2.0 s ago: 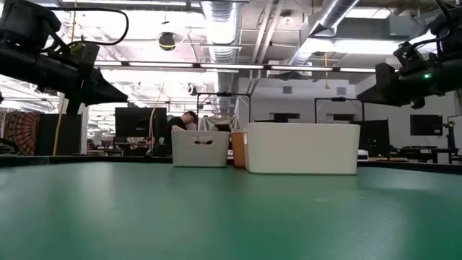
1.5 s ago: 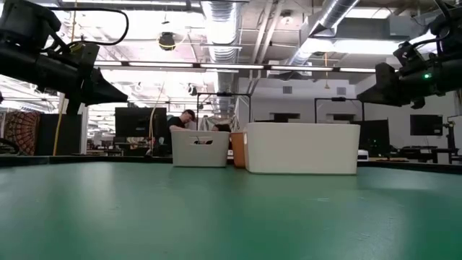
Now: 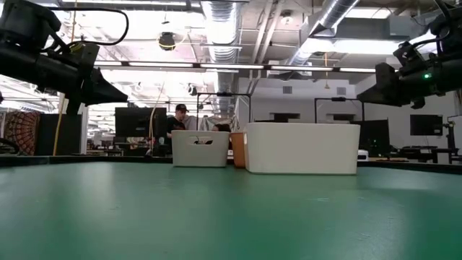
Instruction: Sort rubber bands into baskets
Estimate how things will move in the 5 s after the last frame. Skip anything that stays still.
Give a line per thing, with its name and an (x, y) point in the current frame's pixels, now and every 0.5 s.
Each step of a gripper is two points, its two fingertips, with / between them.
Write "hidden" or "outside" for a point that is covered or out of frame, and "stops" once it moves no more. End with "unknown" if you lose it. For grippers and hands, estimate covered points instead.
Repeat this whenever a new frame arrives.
robot's left gripper: (127, 105)/(127, 105) (127, 105)/(127, 105) (127, 105)/(127, 105) (127, 105)/(127, 105) (127, 105)/(127, 105) (130, 85)/(130, 85) (131, 82)/(131, 82) (157, 67)/(157, 67) (203, 93)/(203, 93) (210, 115)/(214, 113) (205, 130)/(209, 130)
robot's right gripper: (358, 100)/(362, 102) (358, 100)/(362, 102) (358, 100)/(362, 102) (358, 100)/(362, 102) (358, 99)/(362, 101) (358, 94)/(361, 98) (355, 85)/(357, 91) (347, 66)/(348, 73) (337, 71)/(339, 77) (333, 69)/(335, 74) (332, 68)/(334, 73)

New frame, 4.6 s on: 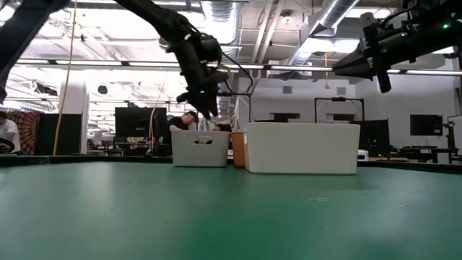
bundle of tan rubber bands: hidden hidden hidden hidden hidden hidden hidden (229, 121) (249, 119) (261, 118) hidden
robot's left gripper: (209, 120)/(215, 118) (205, 130)/(207, 131) (205, 136)/(201, 139) (199, 147)/(195, 149) (196, 157)/(191, 159) (193, 154)/(193, 154) (199, 135)/(199, 135) (242, 101)/(242, 101) (265, 96)/(266, 96) (259, 124)/(262, 121) (246, 121)/(251, 116)

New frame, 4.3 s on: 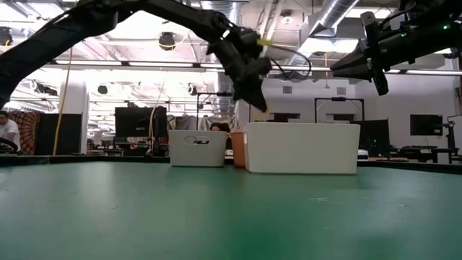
robot's left gripper: (262, 113)/(262, 113) (252, 124)/(258, 119) (236, 119)/(240, 114) (223, 114)/(225, 110) (206, 111)/(207, 109) (203, 66)/(204, 65) (219, 57)/(220, 57) (207, 107)/(208, 106) (210, 127)/(213, 126) (216, 140)/(219, 141) (218, 139)/(221, 142)

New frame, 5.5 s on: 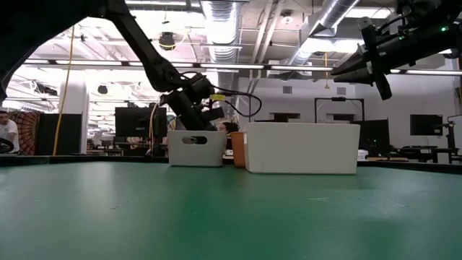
thick black rubber bands: hidden hidden (204, 131) (207, 118) (212, 110) (209, 106) (210, 105) (213, 104) stops
thin tan rubber bands: hidden hidden (222, 123) (227, 99) (230, 91) (232, 87) (232, 85) (232, 84) (233, 84) (233, 84) (233, 95)
robot's left gripper: (217, 156)/(220, 158) (217, 157)/(217, 157) (218, 120)/(218, 120) (222, 94)/(222, 94) (224, 86)/(224, 86) (226, 81)/(226, 81) (228, 80)/(228, 80) (229, 77)/(229, 77) (229, 78)/(229, 78) (231, 74)/(231, 74) (221, 90)/(223, 87)
robot's right gripper: (331, 75)/(334, 81) (331, 75)/(334, 81) (331, 75)/(333, 81) (330, 74)/(333, 80) (330, 72)/(332, 78) (322, 65)/(323, 71) (287, 71)/(293, 84) (252, 73)/(260, 83) (233, 77)/(239, 87) (232, 83)/(235, 88) (234, 90)/(234, 91)

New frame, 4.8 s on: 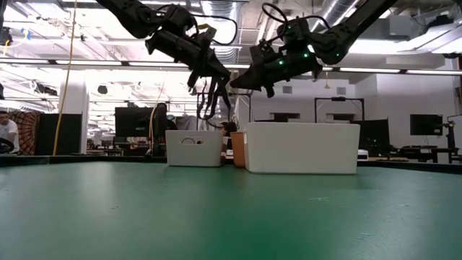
thick black rubber bands: (214, 101) hidden hidden hidden hidden hidden hidden (213, 123) (226, 115) (226, 136) (225, 137)
thin tan rubber bands: (233, 84) (233, 111) (232, 126) hidden hidden hidden hidden hidden hidden hidden hidden
robot's left gripper: (230, 77)/(230, 76) (205, 105)/(211, 101) (209, 103)/(216, 97) (201, 116)/(208, 111) (195, 129)/(203, 125) (200, 150)/(206, 148) (204, 144)/(204, 144) (223, 94)/(223, 94) (240, 52)/(240, 52) (245, 43)/(245, 43) (215, 88)/(217, 85)
robot's right gripper: (232, 85)/(233, 85) (237, 96)/(237, 96) (253, 94)/(253, 94) (261, 112)/(269, 120) (266, 95)/(274, 105) (268, 58)/(276, 70) (275, 55)/(282, 67) (274, 57)/(281, 68) (248, 61)/(255, 72) (242, 58)/(250, 69) (235, 104)/(243, 114)

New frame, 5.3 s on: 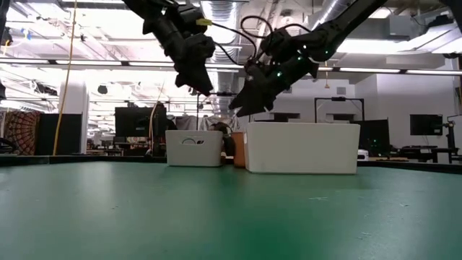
thick black rubber bands: (225, 138) (225, 138) (225, 138) (226, 138) (226, 137) (229, 127) (243, 96) (274, 80) (295, 91) (310, 108) hidden
robot's left gripper: (209, 95)/(211, 91) (218, 110)/(220, 108) (229, 122)/(231, 121) (222, 128)/(222, 129) (220, 130)/(220, 130) (232, 110)/(232, 109) (255, 66)/(255, 66) (274, 50)/(274, 50) (303, 55)/(303, 55) (308, 88)/(312, 83) (307, 86)/(312, 75)
robot's right gripper: (230, 109)/(237, 116) (241, 107)/(250, 115) (266, 80)/(275, 90) (269, 73)/(278, 83) (268, 72)/(278, 82) (270, 73)/(280, 83) (290, 72)/(299, 81) (306, 69)/(319, 76) (310, 64)/(323, 72) stops

